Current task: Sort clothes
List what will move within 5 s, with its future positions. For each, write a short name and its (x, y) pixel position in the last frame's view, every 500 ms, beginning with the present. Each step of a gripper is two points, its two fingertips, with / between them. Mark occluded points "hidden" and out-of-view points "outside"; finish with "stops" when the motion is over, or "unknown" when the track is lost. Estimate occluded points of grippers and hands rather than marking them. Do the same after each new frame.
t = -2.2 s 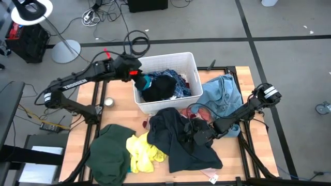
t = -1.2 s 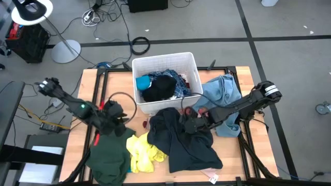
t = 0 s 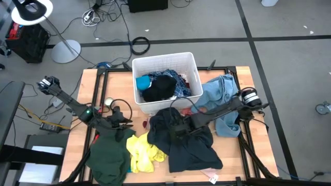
dark navy garment: (182, 142) (182, 140) (179, 121) (170, 86) (173, 54) (178, 54) (170, 79) (170, 83) stops
robot's right gripper: (174, 133)/(178, 127) (181, 124)/(181, 123) (183, 101)/(184, 101) (173, 49)/(174, 49) (183, 14)/(183, 14) (175, 35)/(175, 35) (176, 68)/(176, 68) (174, 86)/(175, 85) (174, 89)/(177, 86) (175, 72)/(179, 68) (191, 83)/(195, 78)

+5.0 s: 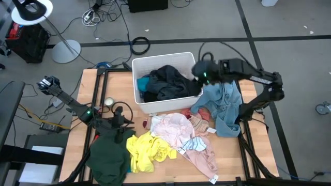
robot's right gripper: (191, 83)/(195, 78) (194, 110)/(198, 104) (196, 122)/(200, 117) (192, 126)/(196, 121) (192, 126)/(196, 121) (192, 126)/(195, 121) (192, 126)/(195, 121) (191, 126)/(195, 122) (190, 127)/(193, 122) (194, 124)/(198, 120) (197, 123)/(201, 119)

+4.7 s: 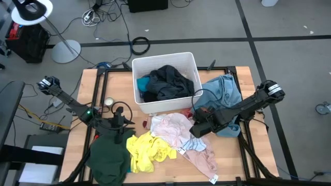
beige sock with maroon toe: (198, 122) (198, 122) (198, 114) (179, 82) (167, 70) (167, 78) stops
robot's right gripper: (195, 122)/(199, 117) (200, 123)/(202, 121) (202, 111)/(202, 110) (180, 74)/(180, 74) (166, 69)/(168, 66) (175, 82)/(180, 75) (183, 118)/(187, 111) (182, 126)/(186, 120) (186, 124)/(186, 124) (190, 112)/(190, 112) (187, 110)/(188, 109)

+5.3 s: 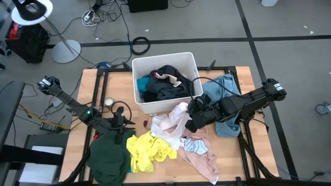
pale pink garment: (176, 121) (176, 122) (177, 123) (177, 126) (176, 126) (173, 119) (167, 103) (161, 86) (164, 74) (168, 79) (170, 81)
robot's right gripper: (187, 111)/(187, 110) (186, 112)/(187, 110) (186, 112)/(187, 111) (185, 117)/(186, 115) (182, 120)/(185, 114) (180, 119)/(180, 119) (171, 104)/(171, 104) (163, 63)/(163, 63) (162, 66)/(163, 64) (164, 72)/(169, 65) (183, 83)/(188, 76)

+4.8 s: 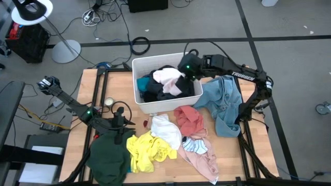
yellow shirt: (149, 151) (149, 151) (149, 151) (149, 151) (149, 151) (149, 151) (149, 151) (149, 148) (151, 138) (151, 128) (151, 116)
robot's left gripper: (135, 125)/(135, 129) (135, 125)/(135, 129) (137, 125)/(137, 130) (141, 132)/(140, 137) (147, 135)/(147, 141) (146, 140)/(147, 148) (146, 145)/(149, 151) (148, 148)/(148, 149) (145, 130)/(145, 131) (145, 78)/(145, 78) (137, 46)/(138, 46)
robot's right gripper: (179, 80)/(184, 74) (186, 81)/(191, 75) (201, 95)/(205, 88) (202, 123)/(207, 117) (201, 128)/(206, 123) (201, 132)/(205, 126) (202, 139)/(205, 133) (201, 144)/(204, 137) (199, 147)/(201, 142) (191, 149)/(193, 144) (187, 145)/(188, 140)

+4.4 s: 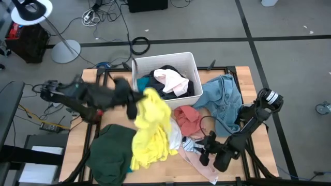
yellow shirt: (152, 130) (151, 119) (150, 107) (150, 100) (150, 99) (150, 99) (150, 99) (150, 99) (151, 99) (153, 91) (148, 83)
robot's left gripper: (147, 93)/(147, 93) (133, 39)/(133, 39) (150, 73)/(150, 73) (153, 81)/(157, 86) (144, 78)/(148, 84) (134, 102)/(138, 108) (135, 113)/(139, 117) (137, 116)/(140, 119) (147, 119)/(147, 120) (147, 77)/(147, 77) (122, 28)/(122, 28)
robot's right gripper: (193, 148)/(195, 143) (188, 147)/(189, 142) (183, 142)/(184, 137) (184, 144)/(185, 139) stops

